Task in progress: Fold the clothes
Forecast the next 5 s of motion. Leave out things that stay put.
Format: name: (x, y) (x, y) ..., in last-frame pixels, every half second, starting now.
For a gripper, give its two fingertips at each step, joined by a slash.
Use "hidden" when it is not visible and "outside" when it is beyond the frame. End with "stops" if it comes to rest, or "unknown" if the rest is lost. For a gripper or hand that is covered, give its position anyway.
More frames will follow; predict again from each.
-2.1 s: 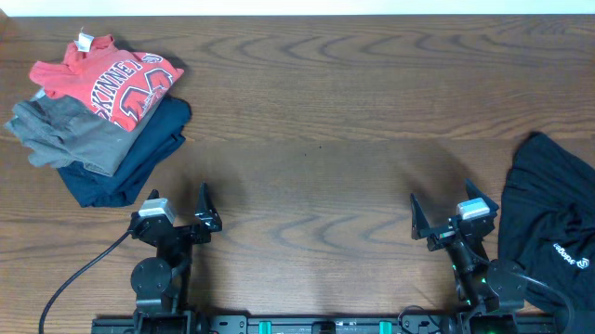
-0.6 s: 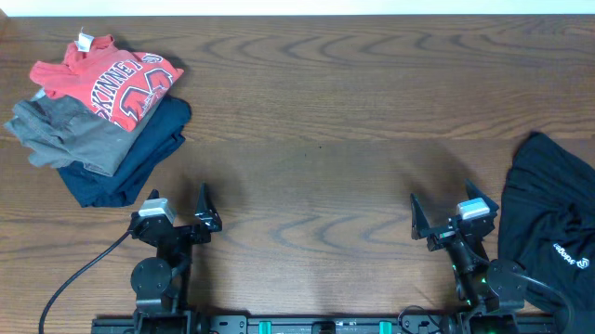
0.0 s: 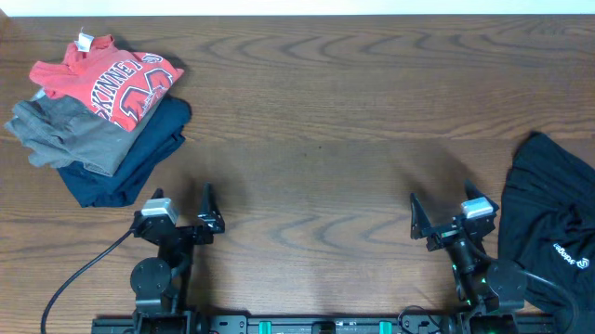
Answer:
black shirt with white logo: (552, 227) (552, 227) (552, 227) (552, 227) (552, 227) (552, 227) (547, 223) (480, 128) (478, 117) stops
robot's right gripper: (413, 194)/(461, 182) (418, 191)/(468, 178) (422, 166)/(473, 157) (446, 166)/(497, 168) (497, 183)/(544, 201) (508, 186)/(547, 205) (498, 179)/(499, 179) (480, 2)/(516, 18) (448, 106)/(490, 120) (396, 127)/(438, 125) (383, 128)/(423, 132)

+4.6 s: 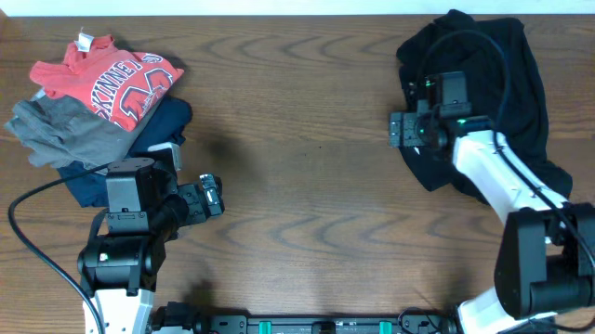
black shirt with white logo: (478, 115) (478, 115) (478, 115) (430, 111) (381, 108) stops
robot's left gripper: (174, 191)/(220, 181) (174, 193)/(220, 183) (174, 194)/(220, 184) (174, 191)/(219, 181) (174, 188)/(219, 178) (178, 191)/(222, 179) (178, 191)/(222, 179) (179, 191)/(222, 179) (213, 190)/(252, 178) (289, 183)/(326, 175) (346, 190)/(378, 180)
robot's right gripper: (390, 125)/(433, 123) (385, 127)/(419, 131) (379, 128)/(379, 128) (282, 114)/(323, 101) (386, 166)/(432, 161) (388, 207)/(431, 204) (401, 213)/(409, 213) (446, 192)/(471, 190) (418, 169)/(468, 176) (443, 172)/(493, 186) (449, 171)/(499, 186)

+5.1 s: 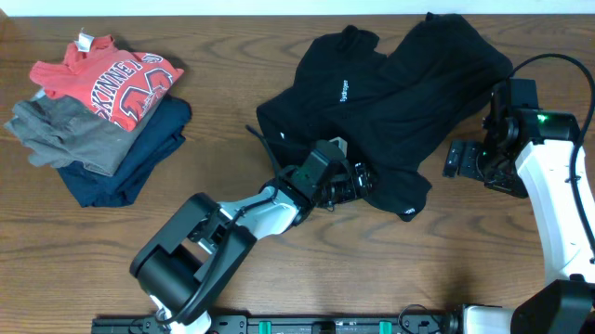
black shirt with white logo: (381, 108) (374, 106) (368, 105) (368, 105) (366, 107) (356, 120) (344, 132) (340, 135) (340, 135) (341, 135) (349, 142)
robot's left gripper: (351, 189)/(379, 180) (295, 168)/(296, 167) (233, 194)/(263, 170) (253, 183)/(289, 168) (276, 172)/(282, 170) (290, 190)/(291, 190) (250, 204)/(251, 204) stops
robot's right gripper: (450, 172)/(500, 186) (455, 174)/(504, 189) (456, 173)/(505, 187) (454, 173)/(504, 187) (454, 173)/(503, 188) (454, 173)/(503, 188) (445, 170)/(491, 184) (438, 166)/(468, 183) (447, 157)/(473, 175) (465, 163)/(466, 164) (479, 201)/(479, 201)

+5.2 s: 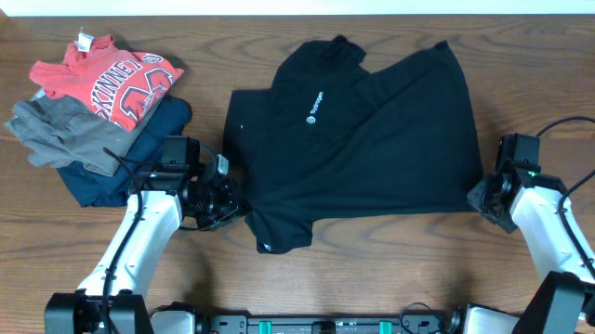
black shirt with white logo: (354, 146) (355, 159) (360, 150) (364, 135) (360, 135) (359, 135) (360, 140) (363, 153) (366, 166) (368, 175) (369, 177)
robot's left gripper: (249, 210)/(250, 209) (248, 230)/(248, 230) (247, 198)/(248, 198) (248, 139)/(249, 138) (246, 139)/(265, 126) (235, 177)/(257, 162) (226, 189)/(257, 177) (234, 186)/(235, 186) (224, 213)/(225, 212) (208, 205)/(233, 199) (248, 203)/(272, 202)
robot's right gripper: (490, 209)/(490, 209) (519, 213)/(519, 213) (534, 192)/(534, 192) (515, 130)/(515, 130) (474, 130)/(492, 141) (489, 147)/(508, 160) (479, 171)/(490, 178) (496, 198)/(496, 198) (516, 216)/(516, 216) (503, 211)/(534, 233) (492, 198)/(525, 221)

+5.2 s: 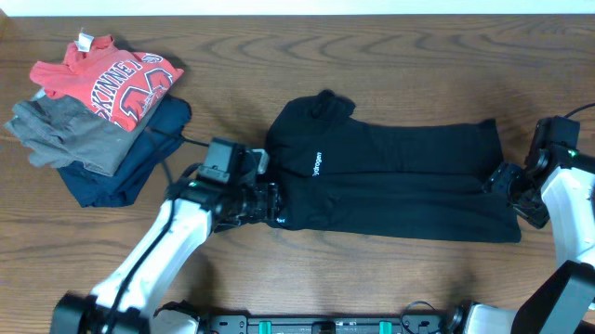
robot's left gripper: (261, 203)/(286, 204) (284, 207)/(294, 207) (289, 201)/(294, 201) (284, 183)/(285, 183) (261, 186)/(285, 182) (260, 106)/(298, 109) (287, 102)/(320, 106) (303, 108)/(329, 113) (308, 107)/(326, 110) (313, 112)/(314, 112) (308, 97)/(308, 97)
robot's right gripper: (493, 191)/(527, 214) (492, 190)/(526, 214) (492, 190)/(526, 214) (491, 191)/(525, 215) (489, 190)/(523, 213) (472, 181)/(506, 203) (470, 181)/(505, 203) (470, 183)/(504, 204) (470, 185)/(504, 206) (470, 184)/(503, 204) (485, 133)/(519, 152)

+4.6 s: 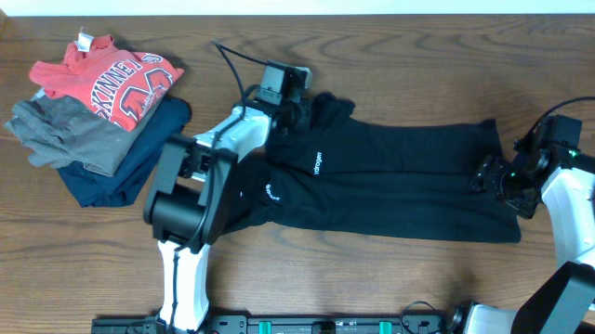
black shirt with white logo: (369, 178) (369, 178) (368, 179) (368, 179) (368, 179) (366, 194) (363, 198) stops
robot's left gripper: (310, 112)/(311, 112) (306, 106)/(306, 106) (300, 127)/(301, 127) (300, 128)/(301, 128) (288, 116)/(289, 116) (275, 159)/(276, 158) (261, 192)/(262, 192) (241, 186)/(260, 184) (236, 185)/(264, 182) stops
robot's right gripper: (471, 181)/(504, 201) (484, 121)/(519, 139) (476, 115)/(506, 134) (490, 129)/(490, 129) (499, 143)/(499, 143) (535, 172)/(535, 172) (530, 192)/(537, 197) (528, 195)/(539, 202) (491, 195)/(529, 217) (480, 212)/(516, 231) (507, 220)/(507, 220)

